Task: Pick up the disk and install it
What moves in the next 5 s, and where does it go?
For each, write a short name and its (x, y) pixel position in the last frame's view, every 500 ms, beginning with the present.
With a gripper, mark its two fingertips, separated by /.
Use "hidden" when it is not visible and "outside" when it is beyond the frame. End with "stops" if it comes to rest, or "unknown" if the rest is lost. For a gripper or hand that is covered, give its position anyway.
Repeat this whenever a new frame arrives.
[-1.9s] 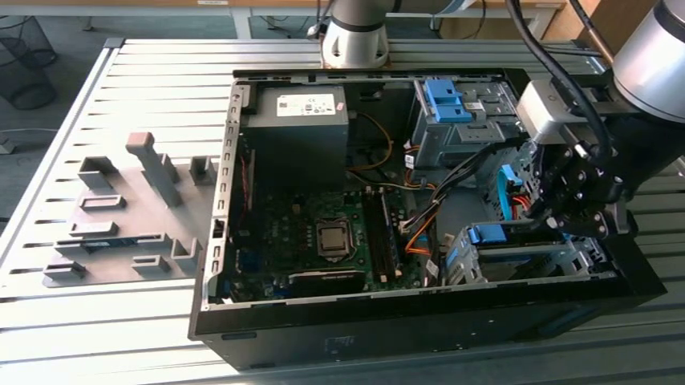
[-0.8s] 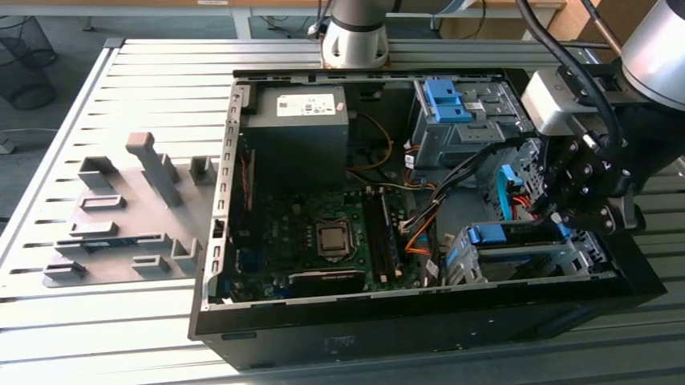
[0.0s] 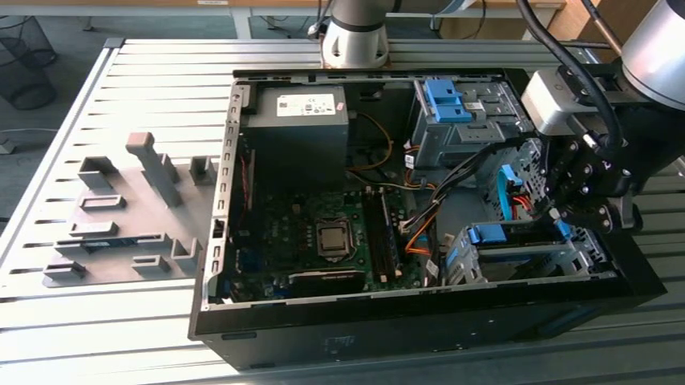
gripper: (543, 215)/(543, 215) (543, 215)/(543, 215) (543, 215)/(543, 215) (543, 215)/(543, 215) (538, 215)/(538, 215) (542, 210)/(542, 210) (547, 204)/(548, 204) (548, 202)/(548, 202) (536, 203)/(536, 203) (535, 199)/(536, 199) (537, 192)/(537, 193)

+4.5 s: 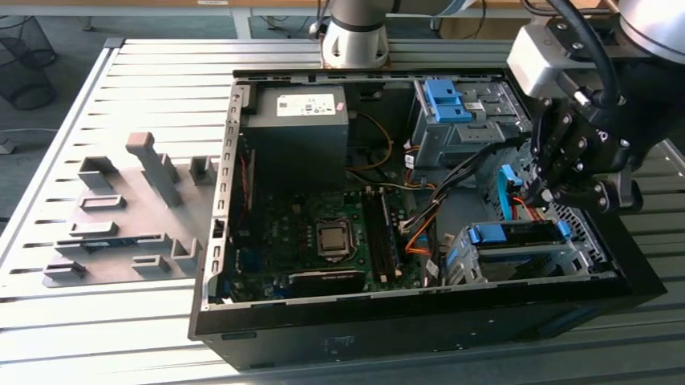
gripper: (535, 199)/(536, 199) (537, 192)/(537, 193) (530, 190)/(531, 190) (524, 185)/(525, 185) (521, 178)/(521, 179) (519, 175)/(519, 176) (518, 173)/(521, 179) (516, 173)/(521, 183) (515, 174)/(521, 186) stops

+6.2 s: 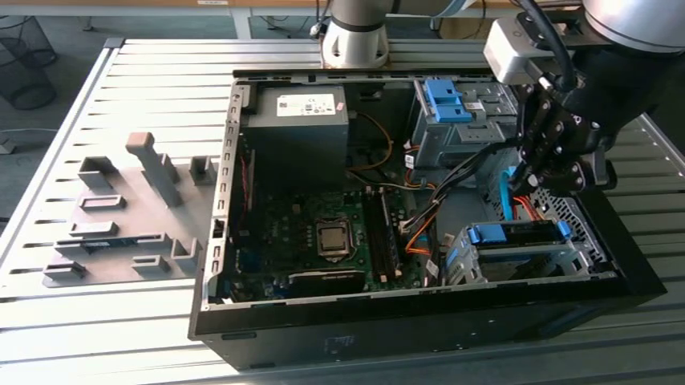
gripper: (522, 182)/(524, 186) (524, 183)/(526, 187) (527, 188)/(529, 192) (532, 197)/(534, 201) (530, 200)/(532, 204) (528, 201)/(530, 205) (528, 203)/(530, 206) (528, 203)/(529, 207) (528, 202)/(530, 207) (528, 194)/(532, 204) (525, 188)/(529, 197)

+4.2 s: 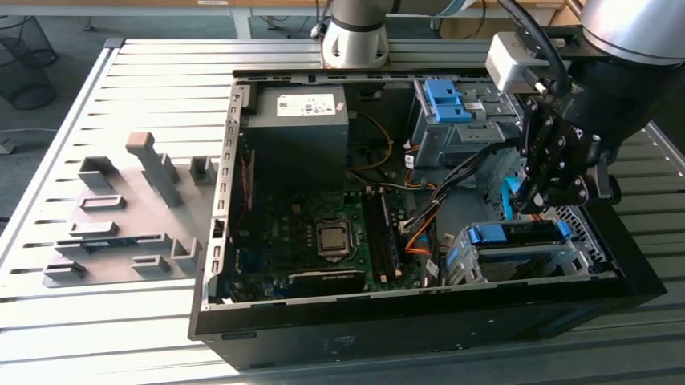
gripper: (528, 199)/(531, 206) (527, 192)/(531, 201) (524, 185)/(528, 194) (521, 176)/(524, 186) (520, 175)/(523, 185) (522, 178)/(525, 187) (523, 180)/(525, 185) (523, 180)/(525, 185) (529, 181)/(530, 185) (529, 185)/(531, 190) (531, 193)/(533, 198)

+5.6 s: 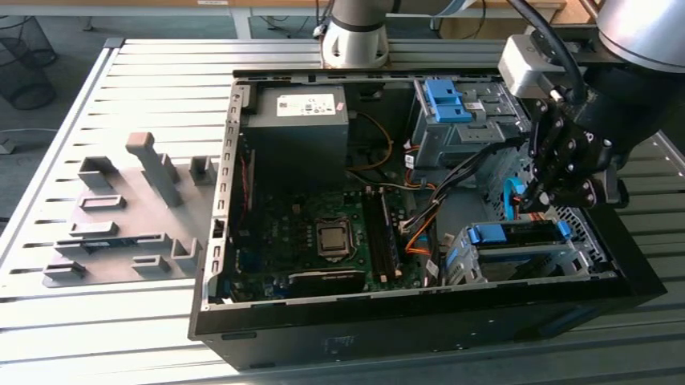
gripper: (534, 200)/(536, 204) (533, 200)/(534, 205) (531, 203)/(532, 207) (534, 205)/(535, 209) (533, 209)/(535, 213) (533, 210)/(534, 214) (533, 211)/(534, 215) stops

